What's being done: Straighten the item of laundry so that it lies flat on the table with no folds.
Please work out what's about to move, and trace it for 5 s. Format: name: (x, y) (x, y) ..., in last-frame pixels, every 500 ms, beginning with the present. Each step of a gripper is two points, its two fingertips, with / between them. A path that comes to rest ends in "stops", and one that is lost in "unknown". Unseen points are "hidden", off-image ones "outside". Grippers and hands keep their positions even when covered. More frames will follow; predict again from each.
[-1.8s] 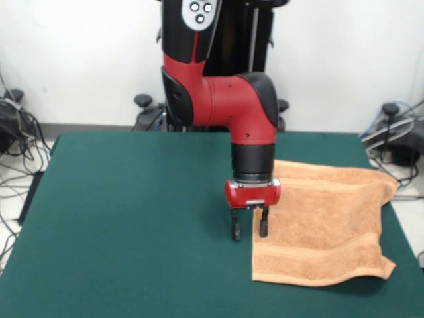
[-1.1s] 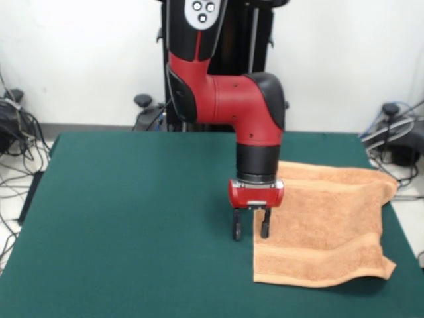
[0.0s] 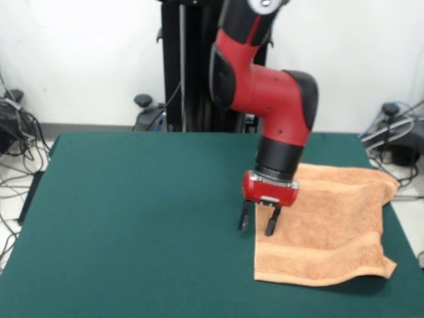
robot gripper: (242, 230)/(268, 235) (246, 225)/(272, 231) (243, 227)/(269, 233) (235, 225)/(261, 232) (207, 219)/(232, 227) (184, 213)/(209, 221) (192, 206)/(217, 212) (216, 190)/(242, 194) (245, 187)/(270, 191) (254, 190)/(278, 193) (254, 192)/(278, 193)

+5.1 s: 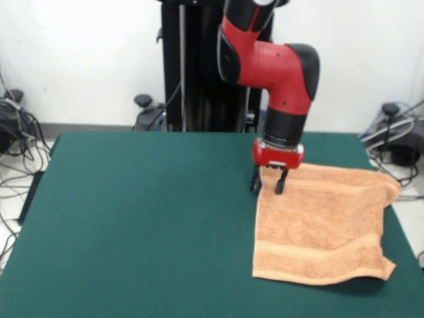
orange towel: (322, 222) (322, 222) (321, 221) (321, 221) (321, 221) (313, 226) (295, 230) (281, 230) (265, 228) (251, 225) (246, 225)
robot gripper: (254, 192)/(278, 193) (254, 192)/(278, 193) (266, 192)/(277, 195) (266, 192)/(277, 195) (266, 192)/(276, 195) (250, 198)/(262, 199) (227, 203)/(239, 204) (209, 202)/(221, 204) (192, 195)/(203, 199) (179, 195)/(190, 198) (174, 198)/(185, 201)

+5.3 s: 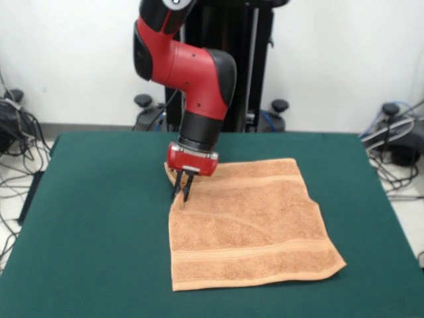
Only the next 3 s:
robot gripper: (174, 198)/(185, 201) (161, 195)/(182, 201) (156, 194)/(181, 201) (157, 192)/(182, 198) (151, 168)/(178, 173) (165, 149)/(193, 152) (178, 146)/(205, 148)

